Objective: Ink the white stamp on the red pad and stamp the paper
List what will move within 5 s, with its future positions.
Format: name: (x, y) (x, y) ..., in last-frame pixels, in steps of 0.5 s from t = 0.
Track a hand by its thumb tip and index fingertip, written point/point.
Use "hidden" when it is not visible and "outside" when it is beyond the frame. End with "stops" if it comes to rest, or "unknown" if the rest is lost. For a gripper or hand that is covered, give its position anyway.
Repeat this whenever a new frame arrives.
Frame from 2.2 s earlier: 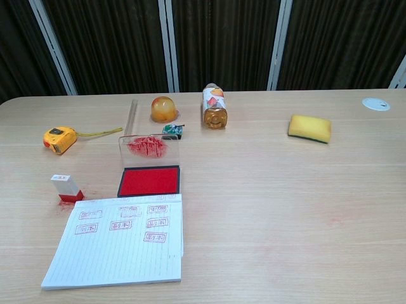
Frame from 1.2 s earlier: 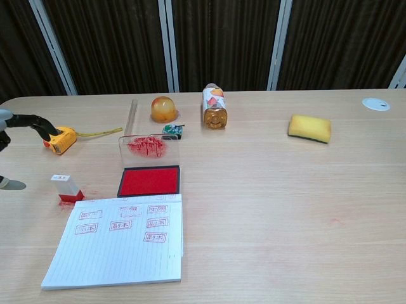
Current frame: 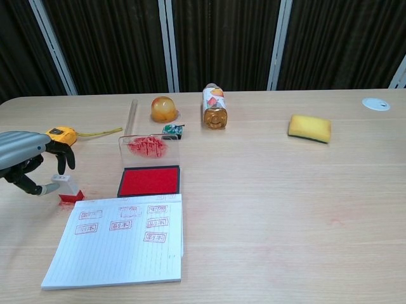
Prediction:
white stamp with red base: (67, 189) (67, 189) (67, 189) (67, 188) (73, 180) (104, 163) (134, 160) (141, 168) (140, 171) stops
left robot hand: (58, 185)/(62, 174) (64, 184)/(66, 174) (65, 185)/(65, 175) (65, 185)/(63, 176) (72, 176)/(67, 168) (102, 158)/(98, 150) (135, 155)/(129, 148) (144, 163)/(137, 155) (143, 168)/(136, 159) (143, 171)/(136, 161) (144, 173)/(137, 161)

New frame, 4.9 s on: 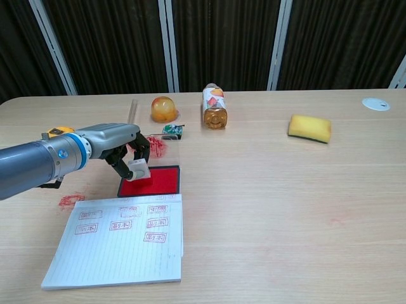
white stamp with red base: (140, 172) (139, 170) (115, 179) (96, 212) (105, 222) (112, 233) (114, 235) (114, 235) (113, 235) (111, 214) (89, 175)
left robot hand: (144, 174)/(137, 161) (142, 168)/(136, 156) (117, 179)/(113, 164) (96, 214)/(93, 198) (106, 224)/(103, 208) (114, 234)/(110, 219) (116, 238)/(111, 222) (116, 239)/(112, 222) (116, 240)/(111, 222) (114, 219)/(109, 200) (92, 179)/(88, 161)

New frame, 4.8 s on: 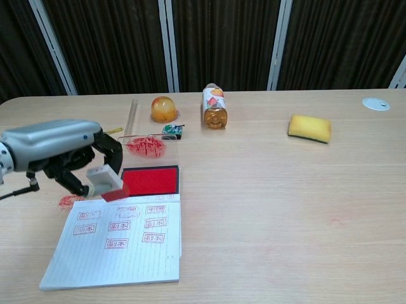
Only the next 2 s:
white stamp with red base: (108, 183) (62, 164) (60, 177) (61, 187) (65, 189)
left robot hand: (111, 187)/(107, 168) (65, 166)/(60, 150) (63, 179)/(58, 164) (61, 189)/(59, 174) (60, 193)/(62, 175)

